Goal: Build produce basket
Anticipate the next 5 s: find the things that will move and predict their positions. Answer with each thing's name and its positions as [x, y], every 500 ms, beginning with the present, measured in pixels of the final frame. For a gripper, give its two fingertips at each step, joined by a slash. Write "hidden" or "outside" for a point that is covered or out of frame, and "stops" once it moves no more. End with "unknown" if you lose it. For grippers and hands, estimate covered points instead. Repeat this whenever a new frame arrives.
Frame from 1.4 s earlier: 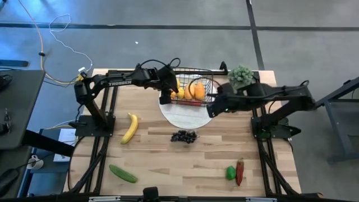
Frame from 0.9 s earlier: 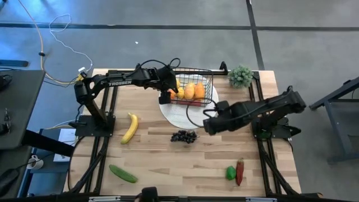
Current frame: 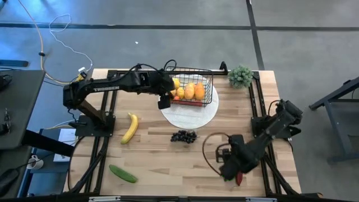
red chili pepper: [240, 172] hidden hidden hidden hidden hidden hidden hidden [200, 88] [198, 91] [196, 95]
robot's left gripper: [171, 87]/[172, 95] [171, 97]/[172, 106] [172, 103]/[172, 112] [171, 104]/[171, 113] [171, 104]/[171, 113] [170, 103]/[171, 111] [165, 90]/[167, 98] [161, 80]/[163, 88] [159, 82]/[163, 89] [154, 90]/[159, 95] [149, 103]/[154, 109]
robot's right gripper: [229, 154]/[239, 154] [238, 167]/[248, 166] [241, 167]/[250, 166] [237, 167]/[246, 166] [237, 167]/[243, 166] [237, 153]/[240, 153] [222, 124]/[224, 123] [208, 94]/[210, 94] [199, 80]/[201, 79] [193, 90]/[193, 88] [191, 95]/[192, 94]

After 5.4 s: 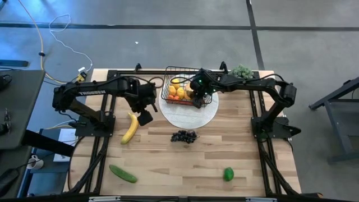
green cucumber: [123, 174] [123, 174] [123, 174] [123, 174] [123, 174] [123, 174] [123, 173] [124, 171] [125, 170] [133, 164] [144, 148]
robot's left gripper: [144, 113]/[147, 120] [138, 114]/[139, 122] [135, 119]/[132, 128] [127, 138]/[124, 147] [120, 154]/[116, 163] [118, 165]/[114, 174] [118, 165]/[115, 173] [116, 168]/[113, 177] [116, 170]/[115, 175] [126, 168]/[126, 171] [142, 152]/[142, 155]
robot's right gripper: [190, 98]/[192, 94] [188, 94]/[191, 90] [187, 90]/[190, 87] [188, 95]/[191, 91] [187, 98]/[190, 94] [187, 98]/[190, 94] [187, 98]/[190, 94] [187, 98]/[191, 94] [188, 99]/[191, 95] [187, 110]/[190, 105] [186, 114]/[188, 109]

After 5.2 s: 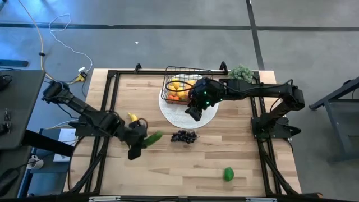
green cucumber: [149, 141] [160, 121] [168, 103] [168, 94] [169, 89] [171, 85] [182, 84] [191, 90] [191, 94] [191, 97] [188, 94]
robot's left gripper: [146, 144]/[146, 147] [158, 125]/[159, 128] [168, 109]/[169, 112] [171, 99]/[171, 102] [170, 94]/[171, 97] [169, 91]/[171, 97] [167, 88]/[171, 94] [163, 86]/[168, 91] [160, 90]/[165, 94] [154, 95]/[160, 100] [141, 97]/[146, 104]
robot's right gripper: [185, 112]/[188, 107] [180, 109]/[182, 104] [175, 95]/[180, 90] [167, 92]/[172, 86] [167, 87]/[169, 85] [168, 83]/[170, 81] [179, 83]/[182, 81] [189, 91]/[190, 88] [193, 96]/[194, 91] [194, 97]/[196, 91] [191, 93]/[195, 88]

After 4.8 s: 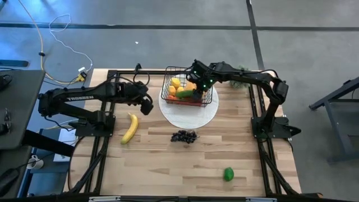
small green pepper: [229, 174] [229, 174] [229, 174] [229, 174] [229, 174] [229, 174] [229, 174] hidden hidden hidden [205, 131]
robot's left gripper: [145, 96]/[150, 102] [140, 97]/[144, 105] [139, 97]/[143, 105] [139, 97]/[143, 105] [139, 97]/[143, 105] [139, 101]/[143, 109] [138, 102]/[142, 110] [138, 102]/[142, 110] [138, 102]/[142, 110] [140, 102]/[143, 109] [145, 97]/[150, 104]
robot's right gripper: [193, 96]/[196, 91] [188, 97]/[192, 92] [195, 113]/[201, 107] [211, 126]/[217, 119] [221, 143]/[229, 139] [228, 159]/[237, 156] [228, 173]/[236, 172] [226, 176]/[235, 174] [225, 174]/[232, 173] [219, 167]/[222, 167] [203, 133]/[207, 133]

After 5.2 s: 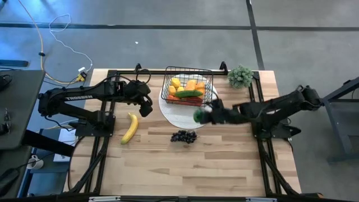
small green pepper: [199, 116] [192, 85] [193, 71] [189, 76] [185, 79] [184, 79] [185, 79] stops
yellow banana: [131, 129] [131, 129] [131, 129] [131, 129] [131, 129] [131, 129] [131, 129] [130, 130] [131, 129] [132, 129] [137, 120]
robot's left gripper: [148, 96]/[152, 103] [147, 97]/[151, 103] [141, 101]/[148, 104] [134, 107]/[142, 110] [129, 115]/[137, 118] [127, 120]/[136, 122] [128, 122]/[136, 125] [128, 123]/[136, 126] [131, 124]/[137, 126] [133, 125]/[137, 127] [139, 115]/[142, 117]
robot's right gripper: [198, 117]/[200, 117] [191, 84]/[193, 83] [193, 72]/[195, 70] [186, 80]/[188, 79] [183, 80]/[185, 78] [184, 80]/[186, 79] [184, 81]/[187, 78] [184, 81]/[188, 78] [184, 79]/[188, 75] [184, 76]/[188, 72] [185, 75]/[190, 72]

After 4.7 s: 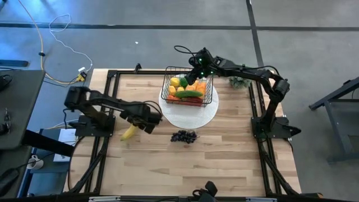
yellow banana: [134, 127] [140, 115] [148, 105] [155, 103] [159, 91] [158, 84] [158, 82] [159, 84] [161, 84] [164, 83] [166, 83]
robot's left gripper: [135, 122]/[139, 124] [142, 109]/[146, 112] [150, 100]/[153, 103] [157, 100]/[158, 103] [160, 92]/[161, 95] [157, 82]/[158, 87] [157, 82]/[158, 87] [157, 83]/[158, 87] [160, 85]/[162, 90] [162, 82]/[163, 86] [164, 82]/[165, 87]
robot's right gripper: [185, 77]/[189, 73] [186, 73]/[191, 70] [187, 68]/[193, 66] [182, 73]/[187, 71] [175, 84]/[179, 84] [173, 83]/[178, 85] [163, 82]/[168, 84] [163, 76]/[167, 78] [163, 77]/[167, 80] [163, 80]/[167, 82] [165, 80]/[167, 81]

